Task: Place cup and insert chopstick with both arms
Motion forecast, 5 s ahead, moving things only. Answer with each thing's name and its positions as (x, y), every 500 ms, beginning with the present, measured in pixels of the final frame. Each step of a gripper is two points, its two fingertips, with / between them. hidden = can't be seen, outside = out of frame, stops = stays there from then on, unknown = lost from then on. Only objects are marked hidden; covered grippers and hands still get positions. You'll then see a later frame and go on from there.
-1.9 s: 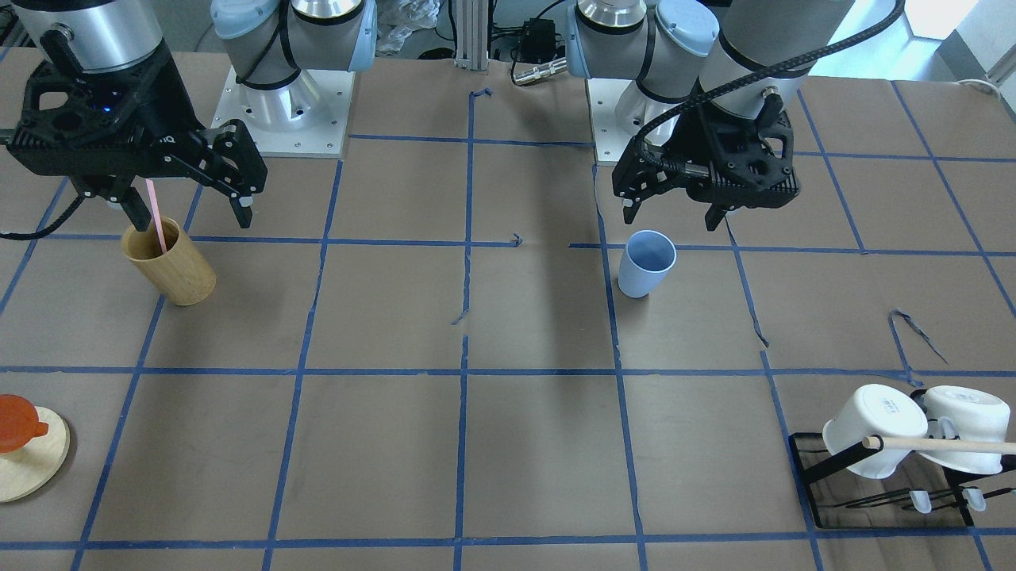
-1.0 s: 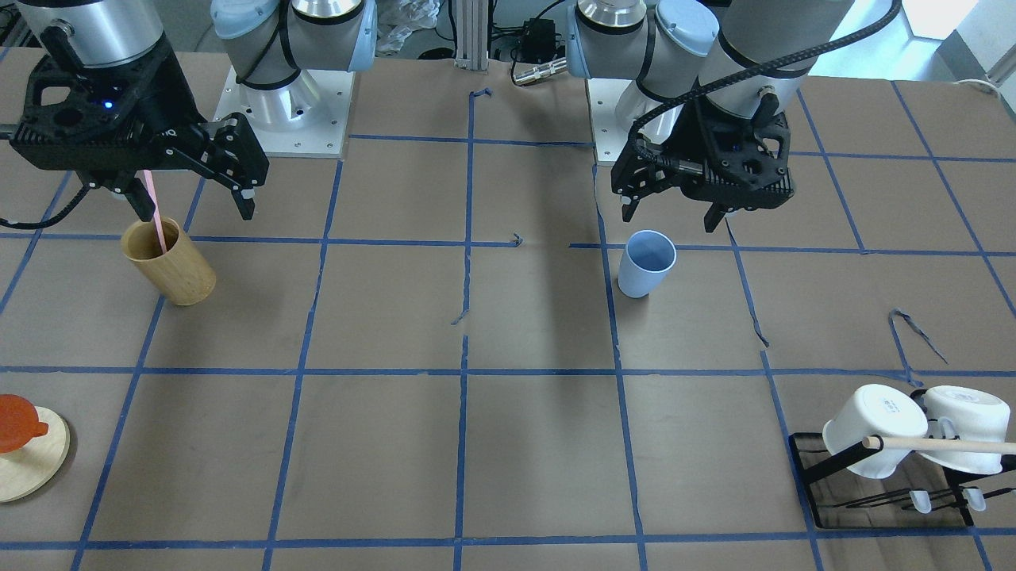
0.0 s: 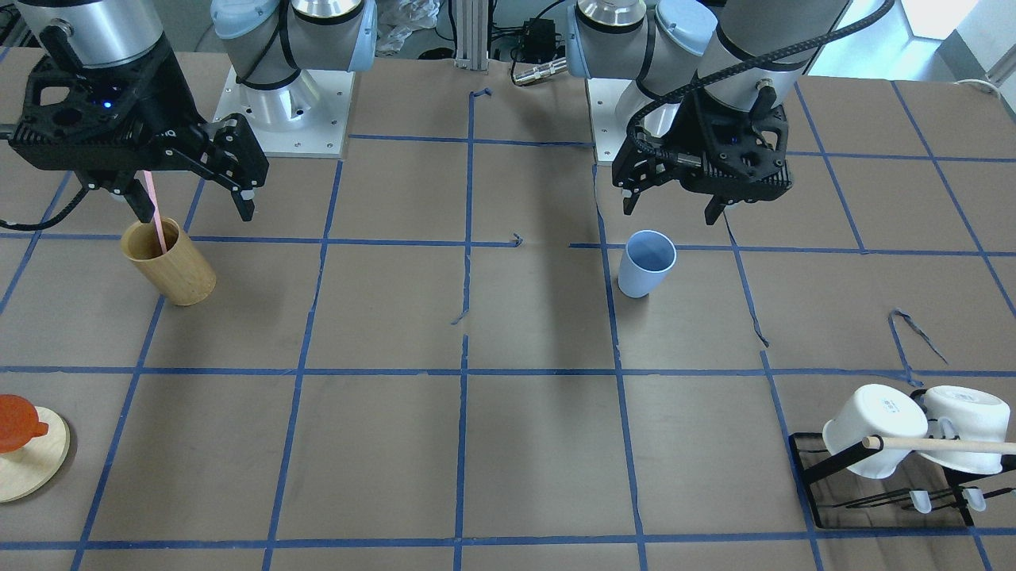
light blue cup: (646, 263) (646, 263) (646, 263) (646, 263) (646, 263) (645, 264) (646, 265) (649, 266) (615, 308) (573, 358) (531, 408)
robot's left gripper: (703, 219)/(629, 211) (702, 218)/(628, 210) (682, 224)/(614, 216) (641, 225)/(584, 216) (628, 236)/(576, 223) (632, 244)/(584, 228) (619, 245)/(599, 238) (630, 246)/(627, 245) (625, 261)/(623, 260) (584, 317)/(582, 317) (513, 406)/(510, 407)
robot's right gripper: (246, 216)/(154, 216) (246, 216)/(155, 217) (247, 214)/(155, 215) (245, 212)/(153, 213) (244, 212)/(152, 213) (244, 212)/(152, 213) (239, 211)/(150, 214) (205, 212)/(128, 209) (170, 203)/(98, 198) (176, 191)/(113, 184) (184, 177)/(131, 171)

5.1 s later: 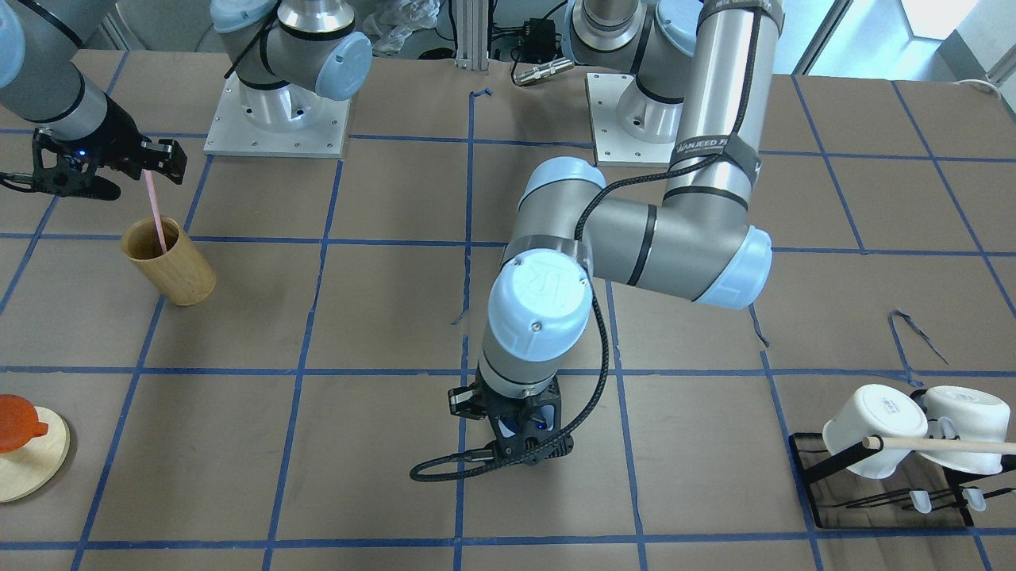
light blue cup: (522, 419) (490, 422) (473, 422) (466, 421) (461, 420) stops
pink chopstick: (160, 233) (160, 233) (160, 233) (147, 223) (136, 209) (133, 194) (131, 178) (192, 212) (286, 271) (375, 322) (441, 333)
robot's left gripper: (501, 415)/(498, 416) (470, 434)/(467, 435) (448, 422)/(444, 422) (433, 419)/(430, 419) (436, 417)/(431, 418) (457, 415)/(428, 422) (521, 397)/(452, 405) (599, 328)/(527, 323) (678, 263)/(605, 252) (741, 253)/(661, 240) (752, 249)/(669, 239)
robot's right gripper: (182, 177)/(136, 172) (168, 177)/(152, 175) (151, 175)/(146, 175) (145, 165)/(140, 165) (116, 140)/(110, 140) (115, 119)/(109, 119) (102, 89)/(96, 89) (153, 145)/(147, 145) (272, 207)/(265, 206) (388, 249)/(382, 248) (449, 262)/(443, 261)

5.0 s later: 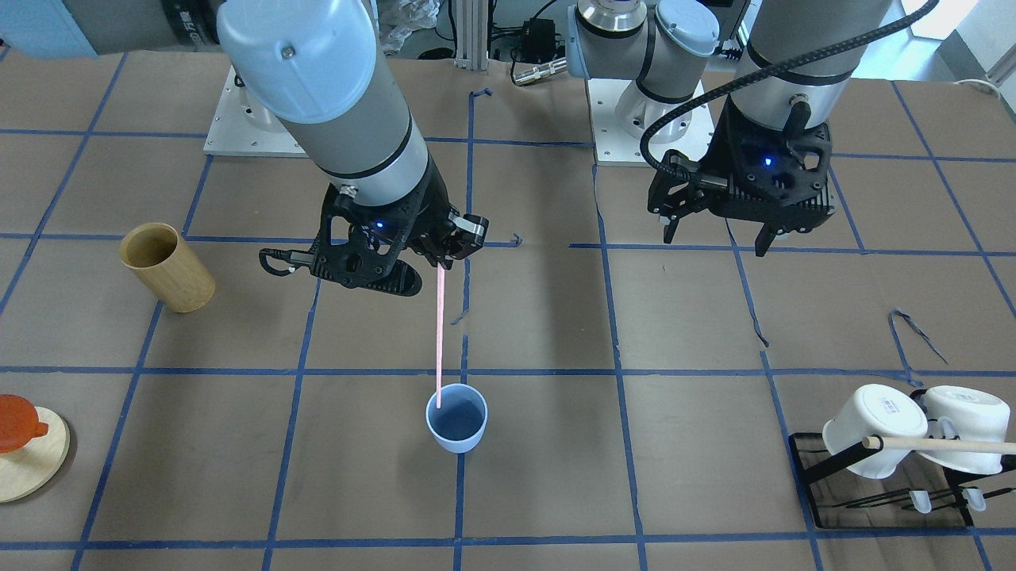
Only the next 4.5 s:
pink chopstick: (440, 332) (461, 352) (464, 366) (467, 378) (475, 389) (481, 397) stops
robot's left gripper: (752, 249)/(669, 239) (736, 245)/(656, 240) (716, 254)/(638, 247) (721, 264)/(642, 257) (729, 271)/(648, 263) stops
robot's right gripper: (447, 260)/(441, 259) (470, 285)/(464, 284) (469, 289)/(463, 288) (473, 312)/(459, 310) (480, 323)/(438, 316) (380, 330)/(306, 327) (279, 276)/(191, 278) (281, 211)/(192, 218) (281, 197)/(195, 204) (268, 194)/(181, 198)

